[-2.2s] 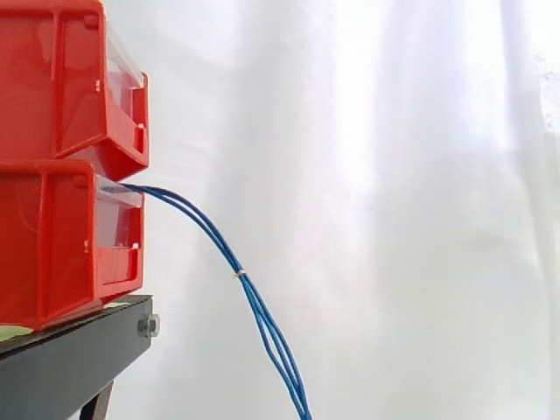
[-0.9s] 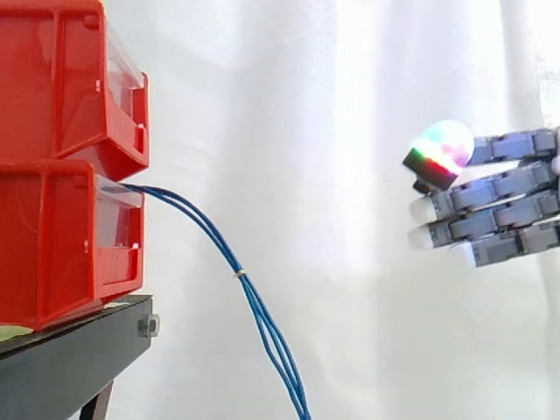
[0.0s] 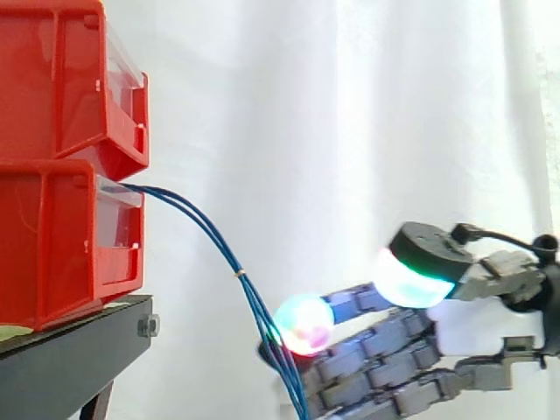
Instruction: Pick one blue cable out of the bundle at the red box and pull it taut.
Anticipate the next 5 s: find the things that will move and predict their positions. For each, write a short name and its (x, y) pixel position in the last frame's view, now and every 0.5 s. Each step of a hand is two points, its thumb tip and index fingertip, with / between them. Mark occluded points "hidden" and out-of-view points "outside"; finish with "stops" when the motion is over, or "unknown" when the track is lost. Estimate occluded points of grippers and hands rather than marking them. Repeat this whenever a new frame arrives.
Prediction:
blue cable bundle: (242, 277) (242, 277) (241, 277) (241, 277) (243, 277) (244, 277) (250, 271) (275, 258) (312, 246) (344, 232) (357, 211)
five-fingered robot hand: (401, 287)/(308, 318) (308, 255)/(220, 285) (303, 258)/(237, 279) (298, 269)/(231, 295) (285, 286)/(227, 309) (274, 280)/(225, 292) (273, 264)/(223, 269) (302, 255)/(249, 260) (354, 253)/(297, 262) (400, 246)/(338, 258) (425, 216)/(354, 236)

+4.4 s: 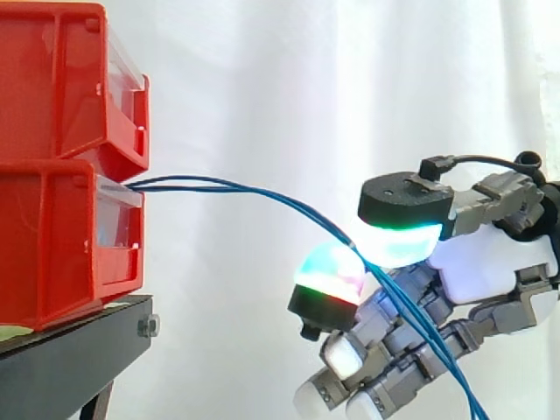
blue cable bundle: (341, 236) (354, 215) (367, 193) (368, 189) (371, 186) (372, 184) (372, 179) (372, 175) (369, 174) (366, 173) (371, 174)
five-fingered robot hand: (396, 252)/(335, 262) (420, 222)/(351, 241) (444, 192)/(367, 219) (425, 201)/(371, 217) (451, 199)/(373, 213) (418, 186)/(376, 209) (425, 184)/(378, 206) (431, 177)/(381, 203) (425, 177)/(383, 202) (420, 178)/(385, 201) (434, 178)/(381, 202)

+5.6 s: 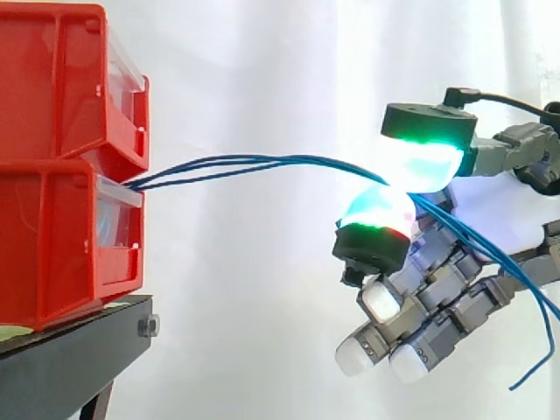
blue cable bundle: (372, 176) (371, 176) (370, 176) (369, 176) (369, 176) (369, 177) (369, 176) (366, 174) (368, 163) stops
five-fingered robot hand: (415, 176)/(382, 201) (415, 176)/(381, 201) (415, 176)/(381, 201) (415, 176)/(381, 201) (413, 176)/(380, 201) (412, 176)/(379, 201) (412, 176)/(380, 201) (413, 174)/(384, 200) (419, 171)/(380, 190) (413, 166)/(377, 186) (406, 161)/(376, 186)

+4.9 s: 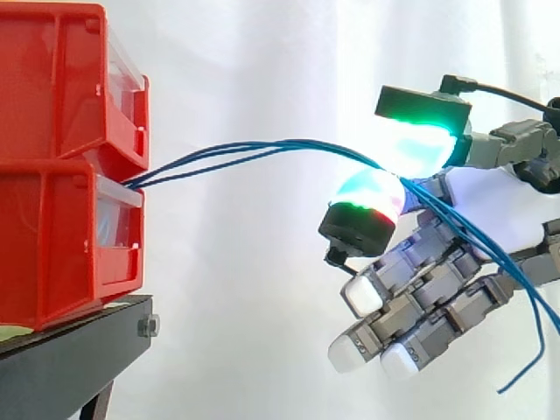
five-fingered robot hand: (405, 161)/(375, 186) (408, 163)/(377, 186) (407, 163)/(376, 186) (409, 162)/(377, 186) (411, 162)/(377, 186) (411, 159)/(377, 186) (407, 147)/(379, 188) (409, 165)/(380, 189) (413, 165)/(381, 188) stops

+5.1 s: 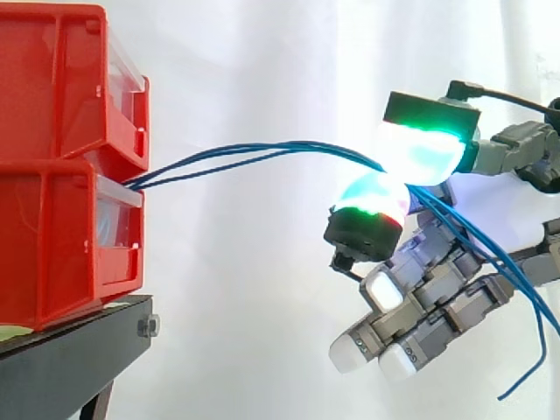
five-fingered robot hand: (416, 168)/(380, 188) (416, 161)/(377, 190) (415, 151)/(367, 195) (412, 174)/(368, 195) (416, 174)/(371, 194) (415, 166)/(370, 186) (415, 158)/(369, 178) (416, 166)/(371, 180) (420, 169)/(375, 181) (430, 160)/(367, 181) (409, 163)/(368, 183)

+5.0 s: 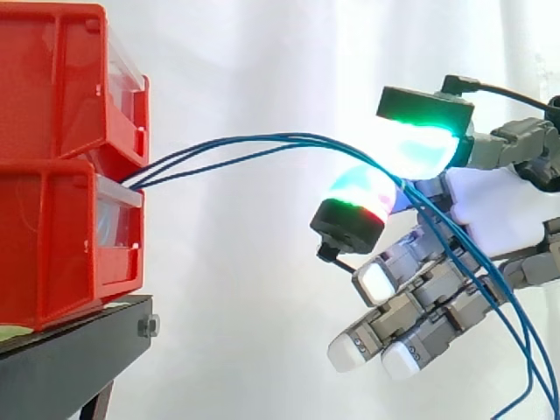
five-fingered robot hand: (409, 163)/(368, 183) (414, 165)/(376, 186) (417, 160)/(379, 177) (418, 162)/(376, 177) (418, 160)/(378, 177) (417, 158)/(380, 176) (417, 157)/(382, 175) (417, 157)/(382, 175) (418, 158)/(380, 175) (418, 159)/(376, 176) (419, 160)/(372, 177)

